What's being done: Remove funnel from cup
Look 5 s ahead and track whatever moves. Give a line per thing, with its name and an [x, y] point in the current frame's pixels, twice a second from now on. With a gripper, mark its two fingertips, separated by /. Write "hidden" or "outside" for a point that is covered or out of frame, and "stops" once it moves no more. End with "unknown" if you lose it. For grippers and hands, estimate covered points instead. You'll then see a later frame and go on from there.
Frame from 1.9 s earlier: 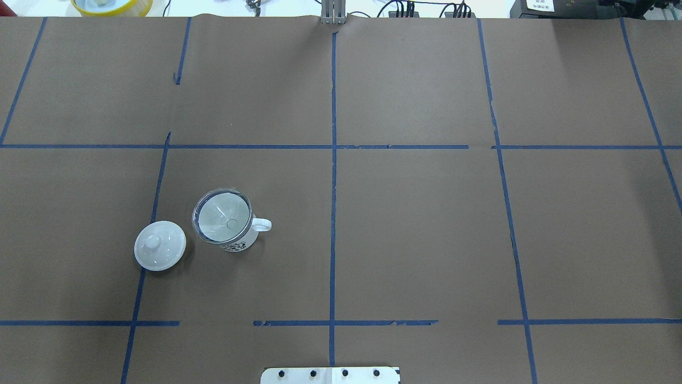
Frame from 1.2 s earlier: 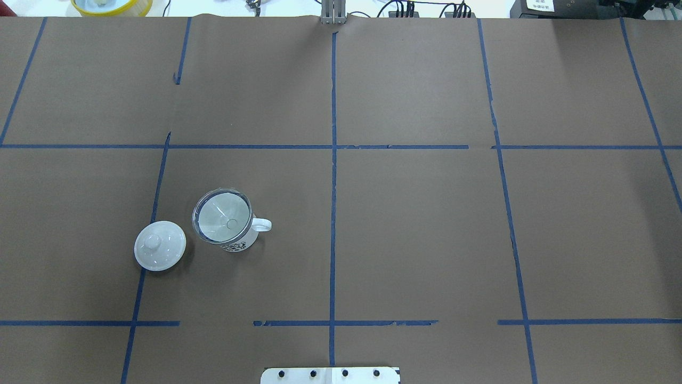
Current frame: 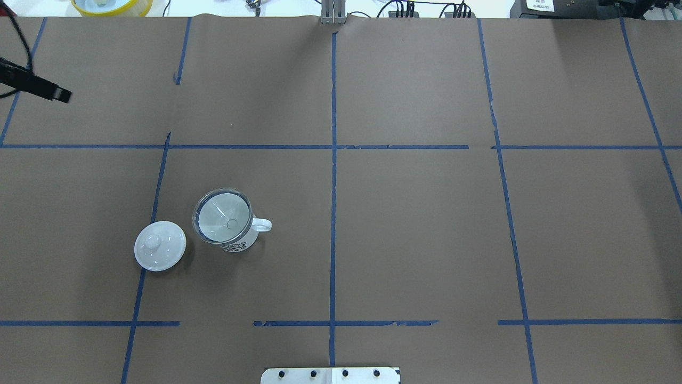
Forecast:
clear glass funnel: [223, 217] [223, 217] [223, 217] [223, 216] [223, 215] [198, 181] [208, 132] [223, 96] [231, 80] stops
robot's left gripper: [36, 83]/[71, 100] [159, 153]/[202, 156] [216, 201]/[261, 202] [230, 212]/[267, 214] [250, 213]/[253, 213] [229, 177]/[231, 177] [221, 111]/[223, 110] [230, 62]/[231, 61] [234, 47]/[235, 46] [236, 60]/[236, 58] [230, 68]/[242, 46]

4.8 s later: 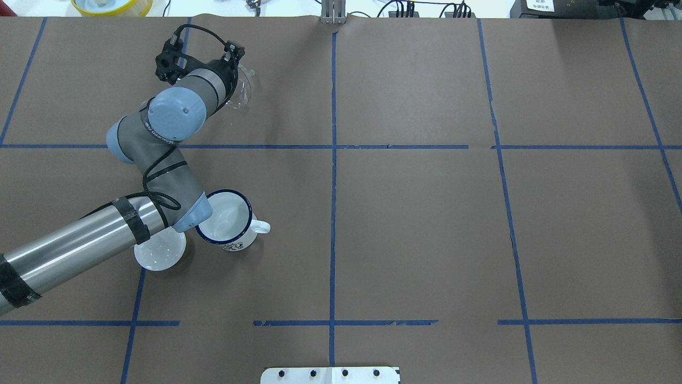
white round lid: [160, 245] [160, 245] [160, 245] [160, 245] [160, 245] [160, 245] [160, 245] [160, 245] [160, 245] [154, 243] [137, 238]
robot's left gripper: [233, 67]/[239, 54] [219, 76]/[240, 48] [161, 108]/[200, 99] [126, 166]/[167, 173] [121, 212]/[161, 222] [130, 228]/[168, 237] [136, 231]/[169, 239] [143, 235]/[167, 241] [144, 238]/[166, 243] [148, 240]/[163, 243] [123, 234]/[139, 237]

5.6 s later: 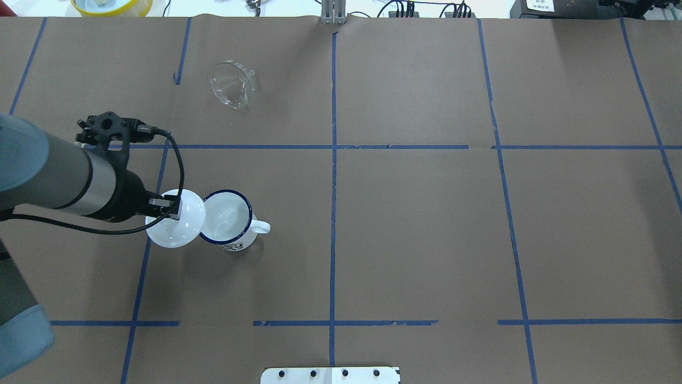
white round lid: [175, 219] [212, 216] [222, 217] stops
robot's left gripper: [159, 212]/[177, 214] [202, 206]/[220, 207] [209, 208]/[226, 209] [211, 208]/[228, 209] [212, 207]/[230, 208] [197, 204]/[239, 206] [156, 168]/[201, 178] [7, 126]/[49, 142] outside outside outside

